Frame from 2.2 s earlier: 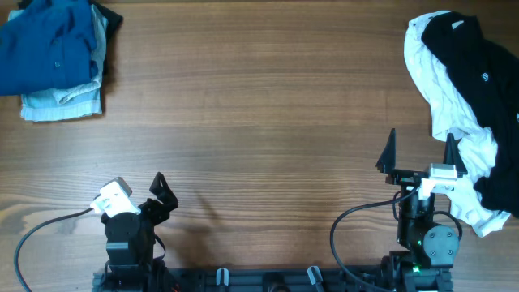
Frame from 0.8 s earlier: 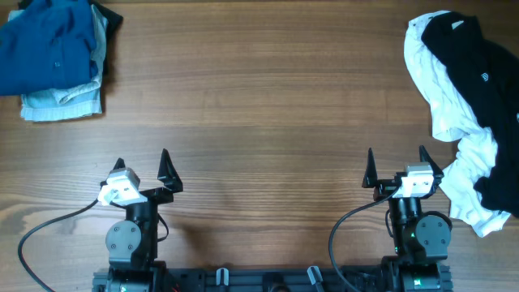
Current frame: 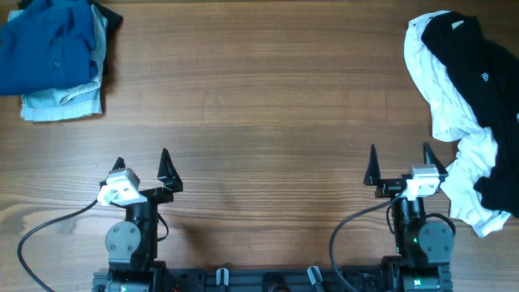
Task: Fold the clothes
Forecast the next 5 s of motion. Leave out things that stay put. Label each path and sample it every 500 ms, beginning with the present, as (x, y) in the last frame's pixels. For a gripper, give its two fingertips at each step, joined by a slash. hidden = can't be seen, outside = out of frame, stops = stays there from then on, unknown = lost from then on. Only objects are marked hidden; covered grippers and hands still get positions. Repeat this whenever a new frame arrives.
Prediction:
white t-shirt: (461, 122) (461, 122) (461, 122) (461, 122) (461, 122) (461, 122) (461, 122) (461, 122) (468, 123) (485, 125) (473, 100)
black garment: (487, 99) (487, 99) (487, 99) (487, 99) (487, 99) (487, 99) (487, 99) (487, 99) (489, 101) (494, 105) (495, 115)
robot's left gripper: (122, 158)/(164, 150) (133, 150)/(176, 148) (139, 126)/(183, 123) (164, 119)/(202, 115) (171, 112)/(207, 109) (172, 106)/(208, 101) (172, 102)/(208, 98) (172, 102)/(208, 98) (172, 101)/(208, 97) (171, 89)/(207, 86) (171, 87)/(207, 84)
robot's right gripper: (375, 145)/(423, 142) (377, 133)/(428, 128) (360, 94)/(407, 81) (343, 91)/(382, 81) (353, 66)/(390, 61) (469, 34)/(505, 49) (440, 65)/(468, 74) (424, 82)/(449, 90) (439, 92)/(439, 92) outside outside

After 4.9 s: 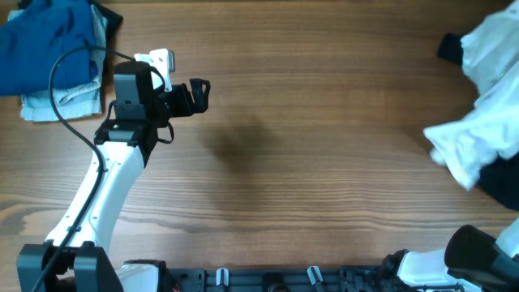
white t-shirt: (488, 105) (410, 77) (337, 88) (316, 96) (318, 100) (318, 100) (316, 100) (298, 97) (259, 92) stops
robot's left gripper: (171, 87)/(207, 84) (160, 79)/(198, 76) (124, 86)/(163, 77) (129, 87)/(168, 79) (187, 112)/(220, 111) (186, 98)/(214, 98) (201, 96)/(201, 96) (158, 40)/(158, 40) (139, 20)/(140, 20) (138, 30)/(138, 30) (133, 31)/(133, 31)
robot's right gripper: outside outside (254, 5)/(255, 5) (197, 8)/outside (294, 17)/(324, 23) (305, 27)/(331, 28) (311, 31)/(331, 32) (366, 49)/(385, 55) (378, 64)/(398, 70) (380, 95)/(397, 100) (388, 90)/(388, 90)

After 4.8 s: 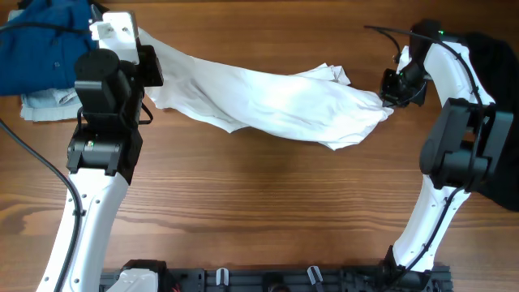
white t-shirt: (259, 96) (258, 96) (258, 96) (258, 96) (256, 93) (280, 76) (290, 85) (280, 116) (283, 87) (280, 80) (277, 79)
robot's left gripper: (139, 33)/(139, 33) (127, 29)/(127, 29) (128, 33)/(128, 33) (128, 36)/(128, 36) (126, 34)/(126, 34) (95, 28)/(95, 28) (52, 25)/(52, 25) (60, 56)/(60, 56) (117, 34)/(117, 34) (125, 40)/(125, 40) (128, 47)/(128, 47)
robot's right gripper: (384, 103)/(385, 103) (426, 50)/(426, 50) (392, 86)/(419, 100) (383, 105)/(397, 116) (382, 100)/(382, 100) (476, 13)/(476, 13) (508, 15)/(508, 15) (503, 31)/(503, 31) outside (377, 7)/(408, 18) (326, 105)/(353, 115)

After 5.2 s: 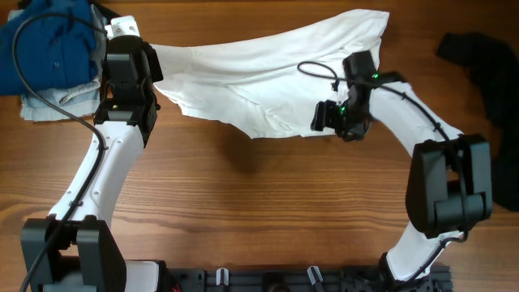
white t-shirt: (277, 79) (277, 79) (277, 81) (280, 94) (255, 77) (243, 112) (266, 127) (281, 127) (283, 114) stops
robot's left gripper: (129, 47)/(129, 47) (129, 49)/(129, 49) (129, 49)/(129, 49) (129, 49)/(129, 49) (85, 13)/(85, 13) outside (4, 28)/(4, 28) outside (166, 12)/(169, 11) (144, 18)/(181, 8) (144, 95)/(185, 78)
robot's right gripper: (314, 128)/(339, 134) (326, 127)/(345, 131) (325, 135)/(326, 135) (359, 100)/(360, 100) (441, 13)/(441, 13) outside (493, 58)/(494, 58) (419, 40)/(419, 40) (387, 26)/(387, 26) (372, 20)/(405, 29) (396, 54)/(430, 72)

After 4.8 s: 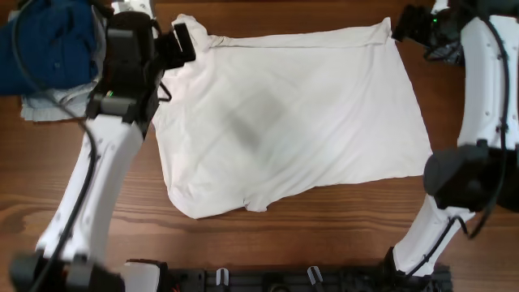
white t-shirt: (282, 114) (282, 114) (282, 114) (282, 114) (282, 115) (278, 119) (277, 120) (277, 120) (277, 120) (277, 120) (270, 117)
robot's left gripper: (140, 39)/(185, 31) (158, 151)/(191, 131) (195, 194)/(214, 181) (208, 209)/(221, 198) (202, 218)/(202, 218) (199, 150)/(200, 149) (173, 143)/(206, 130) (202, 181)/(216, 169) (198, 179)/(210, 168) (204, 171)/(204, 170) (177, 139)/(177, 139)
robot's right gripper: (394, 37)/(430, 52) (384, 82)/(418, 99) (366, 133)/(390, 146) (366, 128)/(390, 140) (366, 128)/(389, 140) (366, 129)/(389, 140) (366, 127)/(389, 138) (364, 122)/(387, 133) (364, 122)/(387, 133) (364, 122)/(387, 133) (364, 132)/(387, 142)

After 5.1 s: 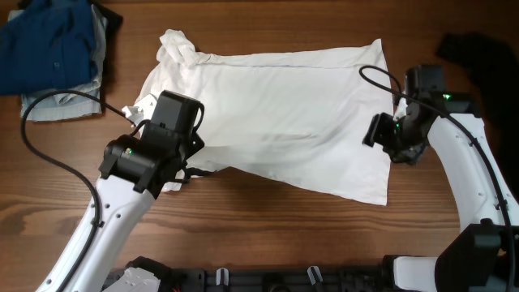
robot's left gripper: (179, 140)/(179, 140) (180, 130)/(180, 130) (179, 129)/(179, 129) (179, 129)/(179, 129) (178, 129)/(178, 129) (175, 132)/(175, 132) (179, 163)/(179, 163) (185, 125)/(185, 125) (165, 103)/(165, 103) (178, 115)/(190, 111) (192, 136)/(207, 135)
robot's right gripper: (365, 142)/(389, 153) (364, 181)/(382, 194) (368, 189)/(383, 203) (368, 191)/(383, 205) (370, 198)/(370, 198) (424, 134)/(424, 135) (426, 144)/(426, 145) (420, 115)/(420, 115) (397, 105)/(397, 105) (382, 97)/(382, 97) (382, 98)/(382, 98)

